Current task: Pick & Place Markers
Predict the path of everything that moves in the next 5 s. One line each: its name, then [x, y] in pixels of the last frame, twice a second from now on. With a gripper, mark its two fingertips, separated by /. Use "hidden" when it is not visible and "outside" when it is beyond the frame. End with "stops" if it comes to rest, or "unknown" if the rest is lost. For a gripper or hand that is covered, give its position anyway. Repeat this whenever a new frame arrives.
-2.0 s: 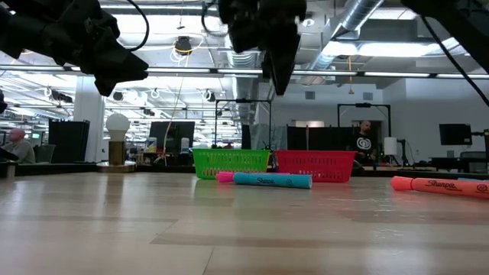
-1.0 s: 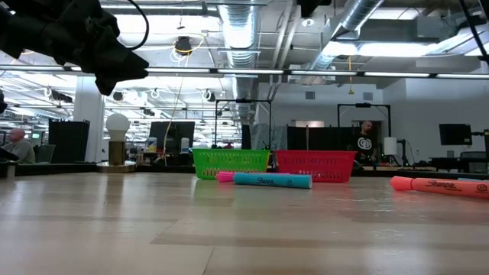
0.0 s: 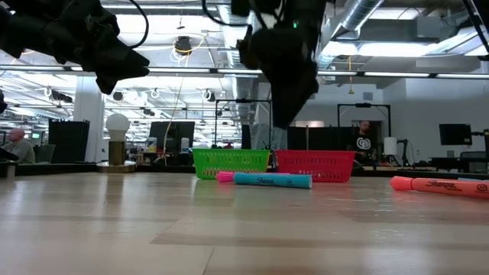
teal highlighter: [272, 180] [272, 180] [279, 180] [287, 179] [296, 179] [309, 180] [324, 180] [320, 162] [289, 117] [257, 71] [241, 74]
robot's left gripper: [150, 73]/[149, 64] [151, 72]/[149, 65] [151, 72]/[149, 65] [151, 75]/[149, 68] [153, 81]/[152, 74] [154, 82]/[152, 76] [154, 82]/[152, 76] [154, 84]/[154, 78] stops
robot's right gripper: [279, 127]/[283, 129] [285, 156]/[289, 158] [278, 154]/[282, 157] [277, 185]/[281, 185] [288, 183]/[291, 183] [305, 154]/[300, 154] [325, 187]/[319, 186] [319, 187]/[316, 187] [297, 148]/[296, 150] [234, 46]/[235, 51] [220, 54]/[222, 57]

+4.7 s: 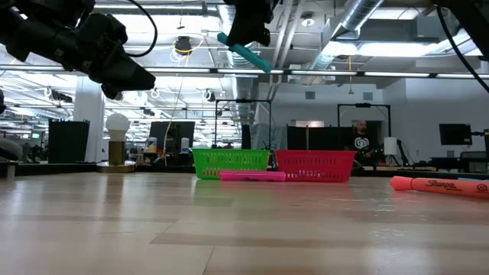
teal highlighter: [244, 53] [239, 87] [233, 122] [235, 146] [237, 160] [236, 168] [235, 173] stops
robot's right gripper: [229, 47]/[230, 50] [222, 68]/[224, 70] [215, 112]/[217, 113] [220, 143]/[221, 144] [220, 157]/[221, 158] [220, 159]/[221, 160] [224, 125]/[225, 128] [251, 95]/[249, 102] [257, 98]/[258, 105] [253, 146]/[256, 148] [262, 128]/[264, 128]

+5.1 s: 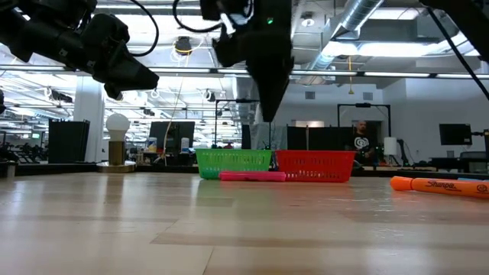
robot's right gripper: [269, 121]/[270, 122] [318, 95]/[317, 98] [297, 122]/[297, 124] [275, 155]/[277, 154] [275, 157]/[276, 156] [272, 156]/[274, 156] [272, 156]/[274, 156] [272, 156]/[274, 156] [267, 178]/[270, 177] [270, 173]/[273, 171] [273, 175]/[275, 172]

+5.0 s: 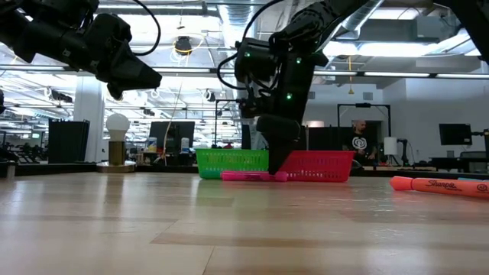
pink highlighter: [254, 176] [253, 177] [248, 178] [228, 179] [209, 180] [201, 179] [203, 179] [201, 179] [209, 150] [221, 103] [236, 60]
robot's left gripper: [162, 85]/[162, 79] [162, 85]/[162, 79] [163, 83]/[163, 77] [164, 78]/[165, 72] [166, 80]/[167, 74] [168, 86]/[169, 80] [168, 85]/[169, 80] [169, 84]/[169, 79] [169, 82]/[170, 77] [166, 67]/[167, 63] [167, 63]/[168, 58]
robot's right gripper: [273, 175]/[275, 172] [277, 183]/[279, 180] [280, 182]/[280, 182] [240, 144]/[247, 149] [201, 159]/[212, 166] [206, 177]/[216, 178] [213, 196]/[222, 195] [211, 195]/[219, 194] [215, 186]/[218, 186] [227, 97]/[230, 99] [245, 61]/[248, 63]

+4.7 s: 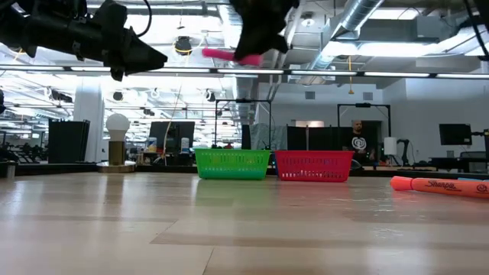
pink highlighter: [232, 57] [239, 62] [237, 78] [229, 99] [230, 124] [233, 149] [233, 166] stops
robot's right gripper: [237, 62]/[240, 65] [246, 69]/[248, 71] [249, 71]/[250, 72] [240, 104]/[240, 104] [239, 150]/[238, 150] [243, 158]/[243, 158] [240, 160]/[240, 159] [243, 125]/[243, 126] [265, 62]/[270, 76] [272, 52]/[274, 65] [324, 123]/[320, 129]

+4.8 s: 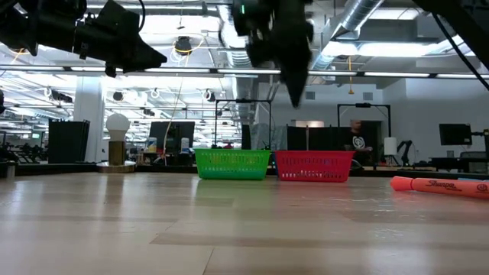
teal highlighter: [486, 183] [486, 183] [486, 183] [486, 183] [486, 183] [486, 183] [486, 183] [481, 171] [424, 92] [361, 55] [303, 43]
robot's right gripper: [297, 99]/[296, 106] [356, 119]/[352, 126] [451, 114]/[449, 122] outside outside outside outside outside [420, 95]/[423, 100] [328, 27]/[329, 34] [294, 39]/[294, 46]

